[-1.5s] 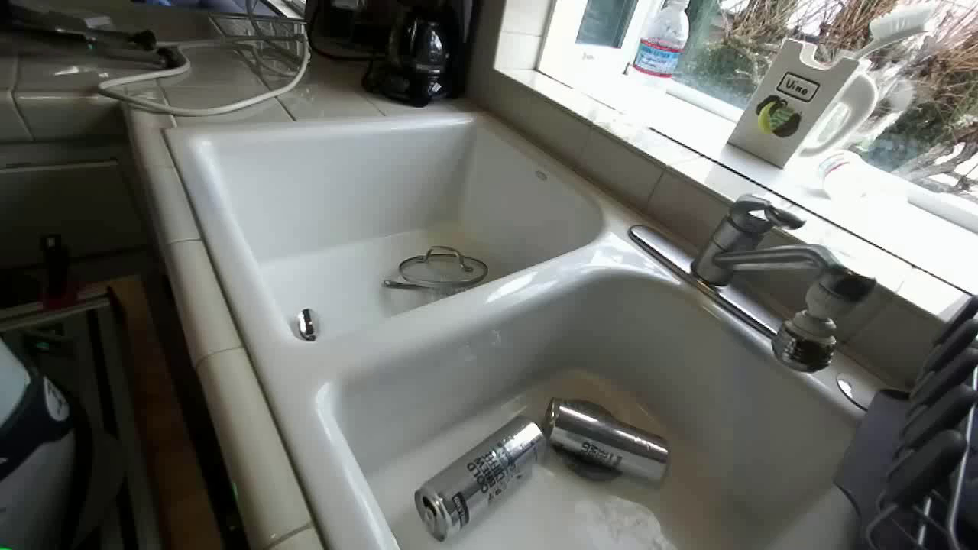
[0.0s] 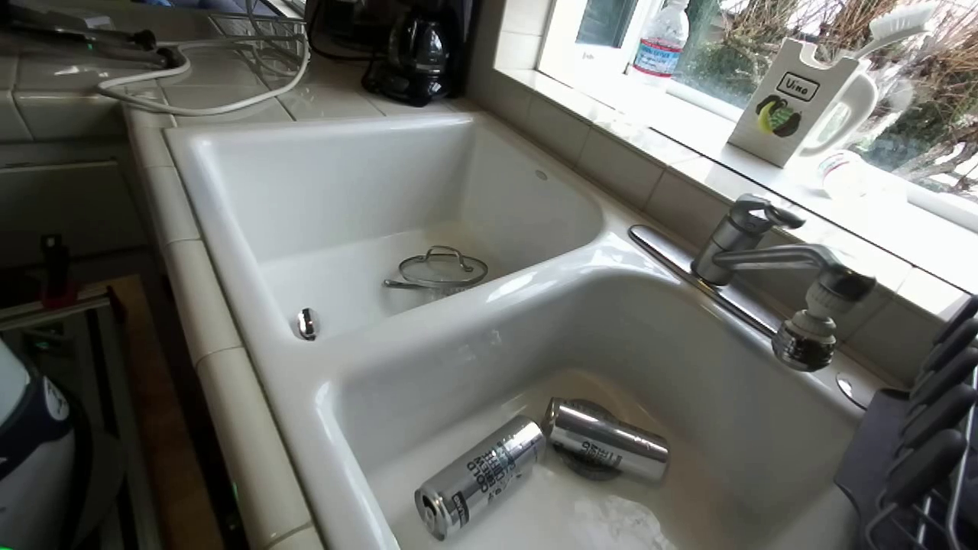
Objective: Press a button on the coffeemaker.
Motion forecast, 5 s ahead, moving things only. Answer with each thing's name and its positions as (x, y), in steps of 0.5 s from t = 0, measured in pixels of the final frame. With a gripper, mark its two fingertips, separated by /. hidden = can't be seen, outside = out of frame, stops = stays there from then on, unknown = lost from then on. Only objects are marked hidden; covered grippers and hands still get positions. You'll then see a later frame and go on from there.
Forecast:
black robot gripper: outside outside outside outside outside (361, 50)/(371, 45) (362, 63)/(373, 57) (370, 59)/(380, 53) (374, 62)/(383, 56) (377, 70)/(386, 65) (379, 73)/(388, 68)

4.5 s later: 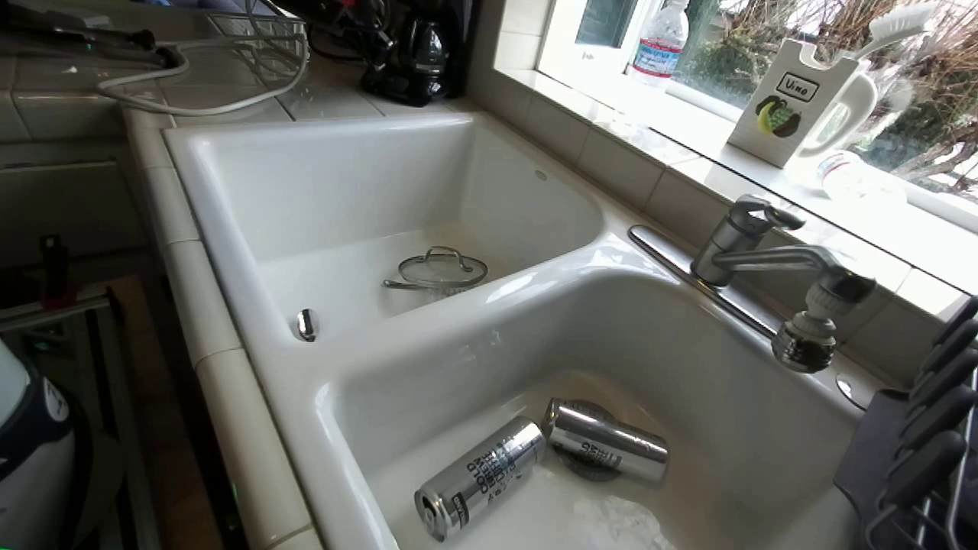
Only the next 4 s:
black robot gripper: (377, 70)/(387, 66) (379, 73)/(388, 69) (380, 75)/(389, 70) (382, 76)/(391, 72) (382, 75)/(391, 71) (367, 57)/(377, 51) (330, 37)/(341, 31) outside outside

